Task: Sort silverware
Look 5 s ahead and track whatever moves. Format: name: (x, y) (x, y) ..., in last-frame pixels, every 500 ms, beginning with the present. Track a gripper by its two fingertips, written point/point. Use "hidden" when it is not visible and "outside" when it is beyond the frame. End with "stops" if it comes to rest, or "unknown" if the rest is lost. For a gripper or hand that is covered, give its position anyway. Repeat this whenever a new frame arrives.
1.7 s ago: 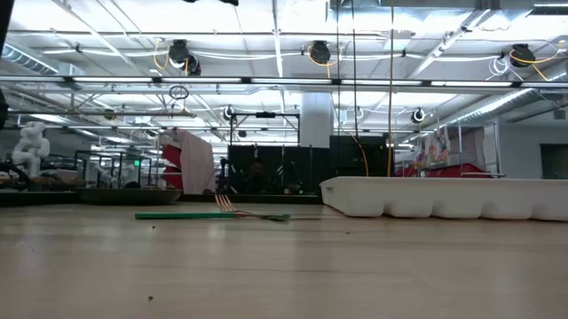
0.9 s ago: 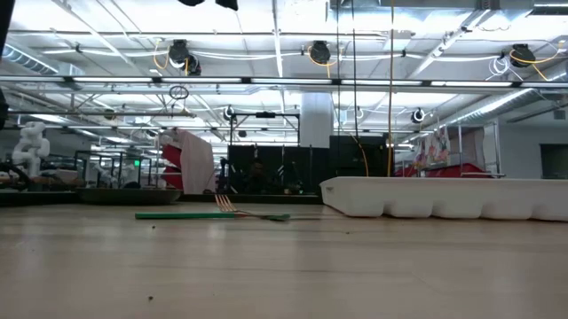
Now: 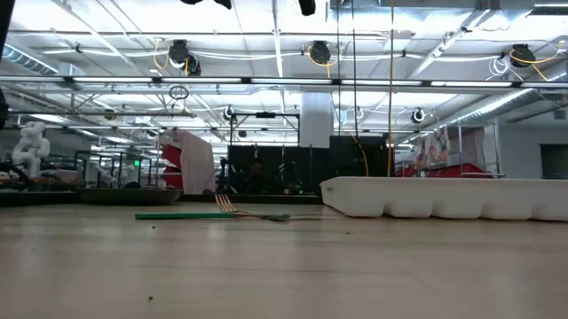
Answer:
robot's right gripper: outside outside outside outside outside outside outside outside outside (391, 31)/(391, 31) (395, 92)/(395, 92)

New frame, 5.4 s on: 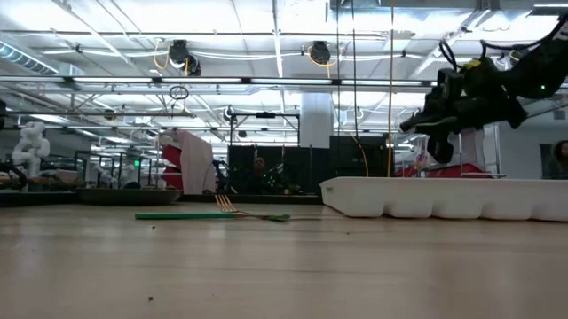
robot's left gripper: outside outside outside outside outside outside outside (216, 92)/(214, 68) (217, 144)/(221, 135) (204, 214)/(201, 222) (215, 219)/(216, 221)
robot's right gripper: (398, 124)/(398, 124) (399, 153)/(399, 153) (400, 173)/(400, 173) (399, 176)/(399, 176) (397, 173)/(399, 181) (394, 149)/(396, 160) (399, 83)/(398, 95) (429, 35)/(431, 47) (447, 36)/(449, 47) stops

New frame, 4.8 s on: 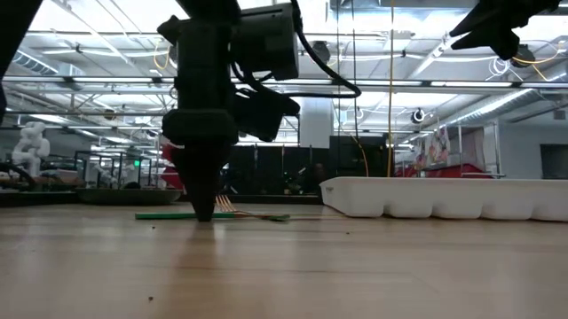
green-handled knife: (229, 216) (236, 215) (231, 215) (231, 215) (231, 215) (217, 212) (182, 203) (174, 178) (191, 142) (191, 130) (192, 130)
robot's left gripper: (210, 217)/(206, 224) (223, 221)/(223, 221) (204, 194)/(204, 194) (216, 192)/(215, 190) (220, 206)/(217, 207) (194, 242)/(192, 244) (173, 218)/(172, 218) (160, 186)/(159, 186) (194, 138)/(195, 136) (189, 135)/(192, 134) (178, 137)/(180, 137)

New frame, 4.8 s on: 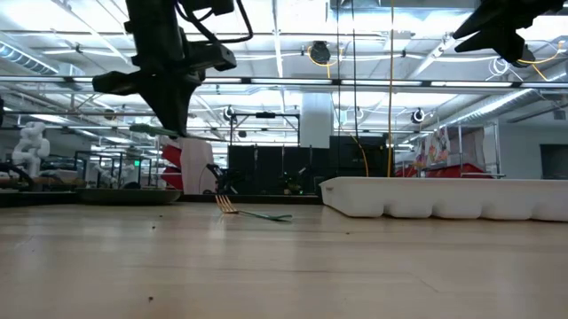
green-handled knife: (176, 135) (218, 123) (259, 111) (292, 113) (334, 104) (363, 119) (376, 144) (387, 164) (383, 180) (383, 195) hidden
robot's left gripper: (175, 138)/(178, 137) (218, 126)/(221, 125) (262, 112)/(264, 111) (291, 115)/(293, 113) (333, 107)/(334, 105) (371, 113)/(373, 112) (371, 140)/(372, 138) (384, 163)/(386, 162) (387, 177)/(388, 176) (387, 196)/(388, 195) (384, 200)/(395, 192)

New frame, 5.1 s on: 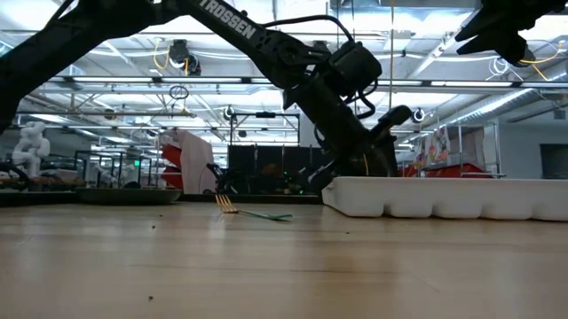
green-handled copper fork: (253, 212) (253, 212) (253, 212) (253, 212) (253, 212) (253, 212) (253, 212) (254, 212) (269, 190) (295, 149) (323, 115)
robot's left gripper: (383, 201)/(399, 189) (392, 193)/(411, 176) (426, 127)/(443, 106) (325, 99)/(319, 89) (270, 100)/(255, 90) (255, 160)/(236, 164) (252, 207)/(229, 211) (236, 234)/(231, 235) (238, 215)/(237, 215) (242, 173)/(242, 173) (314, 112)/(314, 112)
robot's right gripper: (454, 43)/(456, 54) (454, 43)/(456, 54) (460, 49)/(462, 60) (465, 54)/(468, 65) (465, 54)/(468, 65) (460, 50)/(463, 61) stops

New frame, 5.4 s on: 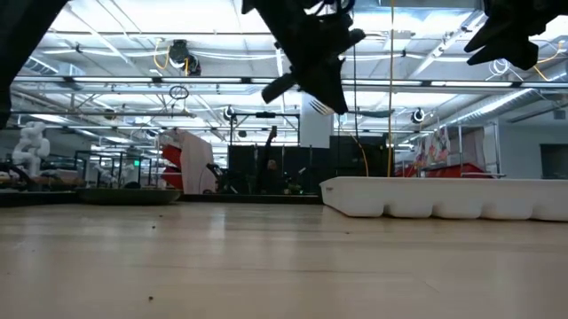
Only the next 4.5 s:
green-handled copper fork: (351, 111) (389, 115) (405, 145) (419, 167) (422, 171) (419, 182) hidden hidden hidden hidden
robot's left gripper: (343, 109)/(343, 109) (381, 112)/(381, 112) (396, 153)/(396, 153) (423, 165)/(423, 165) (426, 166)/(426, 166) (427, 178)/(425, 179) (430, 179)/(426, 183) (437, 102)/(434, 106) outside outside
robot's right gripper: (463, 54)/(466, 65) (463, 54)/(466, 65) (463, 53)/(466, 64) (463, 54)/(465, 64) (463, 54)/(465, 64) (463, 54)/(465, 64) (463, 54)/(465, 64) (460, 50)/(462, 60) outside outside

